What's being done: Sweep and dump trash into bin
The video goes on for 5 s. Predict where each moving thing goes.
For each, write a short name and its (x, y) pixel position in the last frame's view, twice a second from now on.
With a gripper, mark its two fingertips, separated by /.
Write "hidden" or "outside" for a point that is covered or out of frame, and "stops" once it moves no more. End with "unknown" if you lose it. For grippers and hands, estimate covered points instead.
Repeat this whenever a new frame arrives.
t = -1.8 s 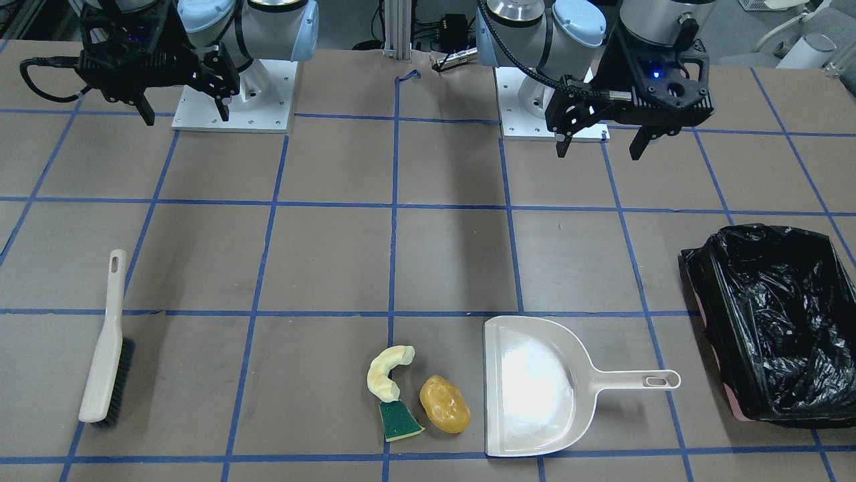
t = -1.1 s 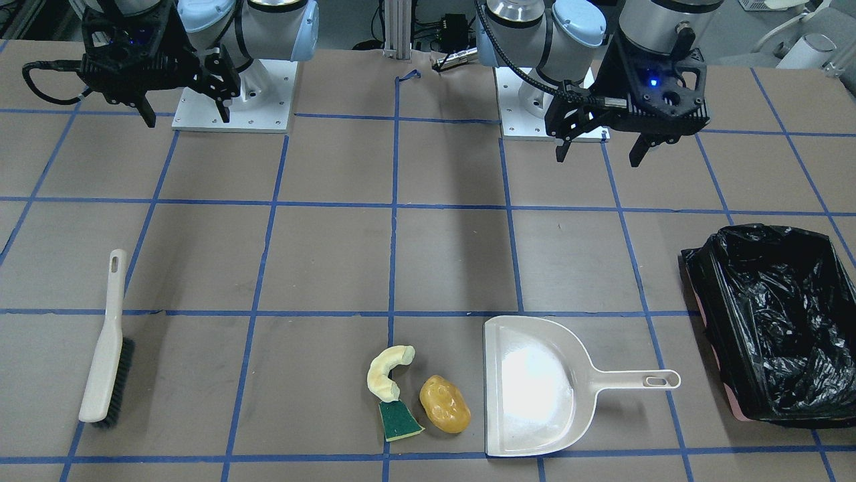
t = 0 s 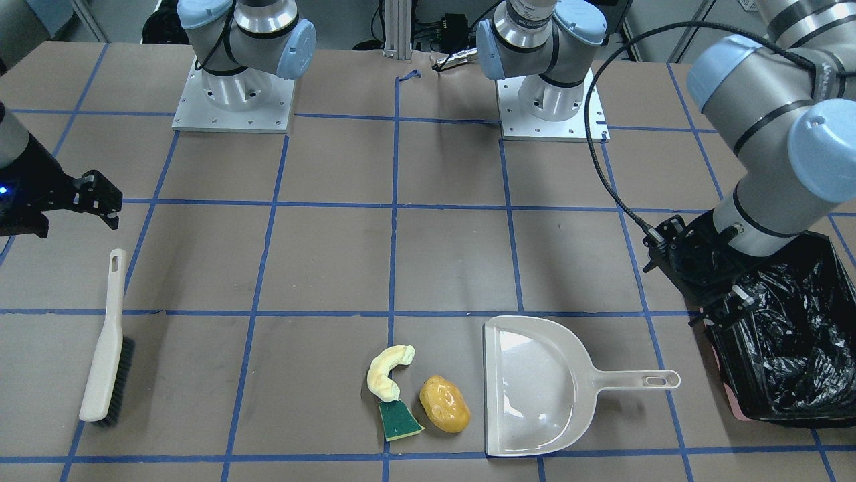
white hand brush: (107, 347) (107, 347) (107, 347) (107, 347) (107, 347) (109, 347) (116, 349) (123, 350) (164, 352) (239, 356) (278, 362)
robot's left gripper: (688, 318)/(646, 271) (680, 368)/(649, 316) (664, 386)/(643, 333) (644, 404)/(627, 350) (641, 410)/(624, 356) (647, 410)/(629, 356) (645, 405)/(629, 357) (638, 392)/(631, 371) stops
robot's right gripper: (118, 222)/(52, 230) (117, 263)/(59, 272) (131, 275)/(76, 281) (142, 278)/(89, 283) (143, 285)/(95, 289) (137, 288)/(104, 290) (131, 287)/(116, 288) (128, 286)/(113, 287) (182, 295)/(167, 296) (258, 297)/(244, 297) (308, 300)/(293, 299)

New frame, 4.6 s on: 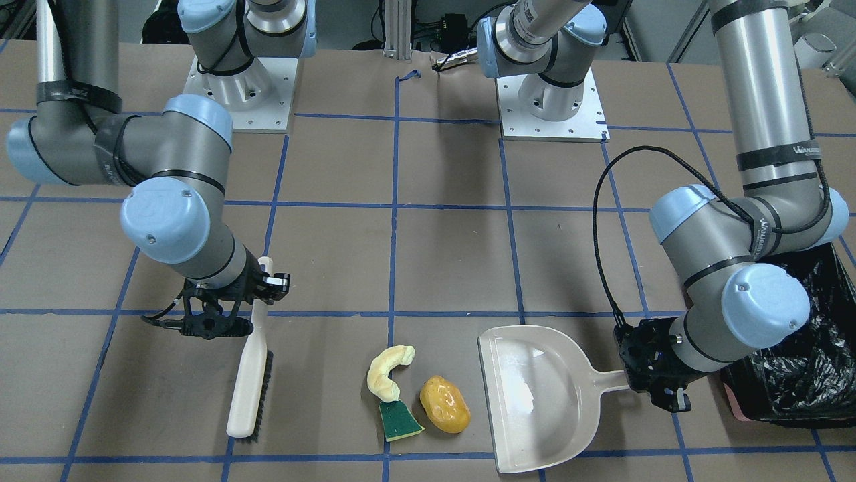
white hand brush: (253, 356) (284, 363) (315, 370) (348, 375) (386, 378) (423, 380) (458, 380) (481, 372) (496, 362) (504, 350) (513, 338)
pale yellow curved peel: (387, 371) (387, 371) (387, 371) (395, 372) (431, 378) (468, 384) (502, 387) (523, 380) (534, 374) (536, 370) (537, 367)
green and yellow sponge: (399, 422) (399, 422) (399, 422) (404, 423) (427, 430) (450, 437) (473, 443) (494, 441) (506, 439) (509, 436) (513, 433)
orange-brown potato: (445, 404) (445, 404) (445, 404) (451, 407) (476, 417) (501, 427) (524, 434) (540, 425) (549, 419) stops
robot's right gripper: (269, 298)/(254, 298) (314, 299)/(300, 298) (344, 304)/(331, 302) (371, 307)/(357, 305) (408, 313)/(395, 310) (448, 320)/(434, 317) (479, 319)/(465, 316) (505, 311)/(491, 307) (530, 298)/(516, 295) (550, 280)/(537, 276) (553, 266)/(539, 262)

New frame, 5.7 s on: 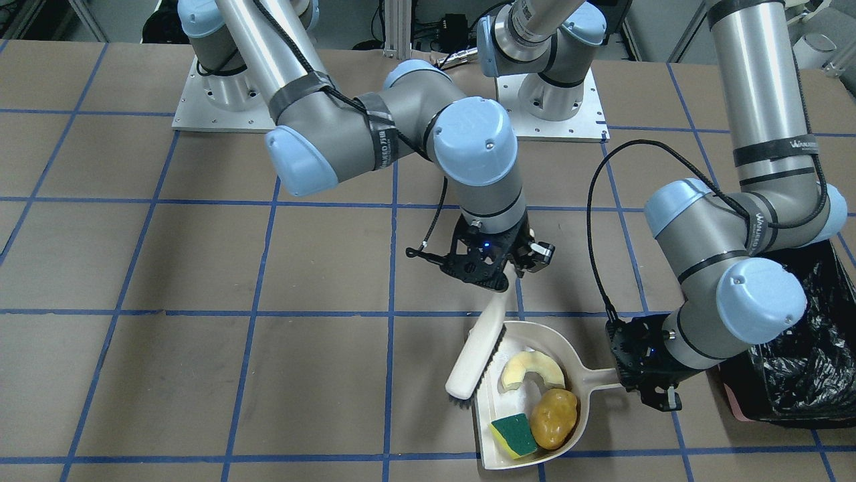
white hand brush: (481, 341) (346, 329) (243, 327) (144, 326) (108, 335) (103, 346) stops
white dustpan: (548, 391) (575, 386) (663, 344) (759, 298) (808, 274) (828, 261) (839, 251) (843, 258) (846, 266) (846, 274) (840, 276)
pale yellow curved peel: (532, 368) (565, 362) (654, 323) (751, 280) (802, 258) (825, 248) (838, 239) (839, 244) (839, 250) (811, 260) (757, 271)
green and yellow sponge: (514, 435) (551, 432) (643, 385) (741, 333) (789, 306) (807, 290) (815, 272) (806, 273) (796, 277) (783, 284) (770, 293)
orange-brown potato: (554, 418) (592, 413) (687, 372) (789, 326) (836, 302) (850, 290) (853, 280) (843, 282) (832, 286) (798, 286) (746, 284)
robot's left gripper: (638, 387)/(632, 368) (679, 377)/(671, 357) (787, 340)/(778, 319) outside outside outside outside outside outside stops
robot's right gripper: (481, 267)/(466, 263) (353, 254)/(337, 251) (224, 232)/(207, 230) (146, 248)/(131, 247) (138, 278)/(123, 277) (123, 287)/(109, 287) (119, 289)/(105, 290) (122, 291)/(108, 291) (125, 292)/(111, 292) (128, 297)/(95, 297) (110, 297)/(53, 296)

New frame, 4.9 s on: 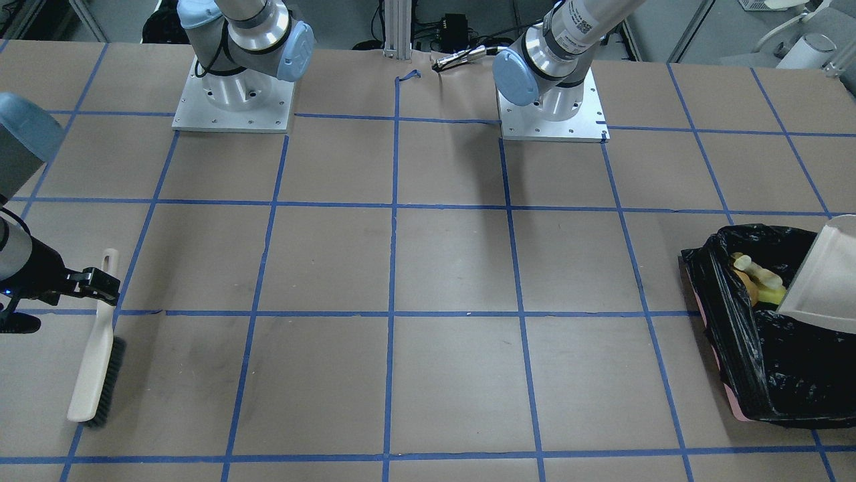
white dustpan: (841, 277) (836, 274) (830, 271) (763, 289) (681, 314) (619, 345) (581, 384) (559, 394) (551, 388) stops
robot's left gripper: outside outside outside outside (791, 338)/(786, 317) (699, 370)/(694, 348) (662, 394)/(655, 373) (643, 392)/(638, 373) (636, 385)/(631, 365) (636, 384)/(629, 356) (661, 398)/(641, 339)
robot's right gripper: (117, 300)/(64, 300) (96, 263)/(34, 261) (117, 203)/(51, 197) (196, 199)/(130, 195) (221, 192)/(155, 190) (236, 191)/(170, 184) (240, 192)/(175, 183) (245, 185)/(180, 182) (244, 187)/(178, 187) stops

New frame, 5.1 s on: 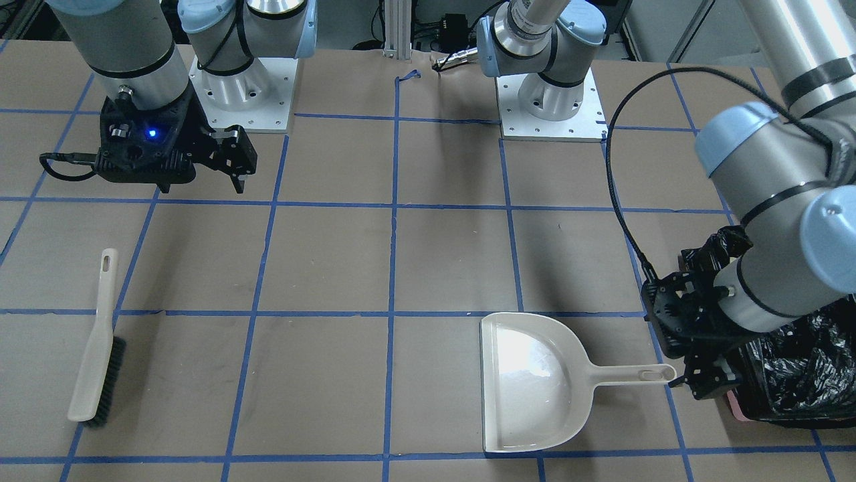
robot's left gripper: (669, 384)/(647, 324) (673, 330)/(634, 271) (669, 287)/(611, 243) (640, 263)/(573, 238) (639, 225)/(572, 213) (636, 207)/(570, 198) (637, 214)/(571, 205) stops

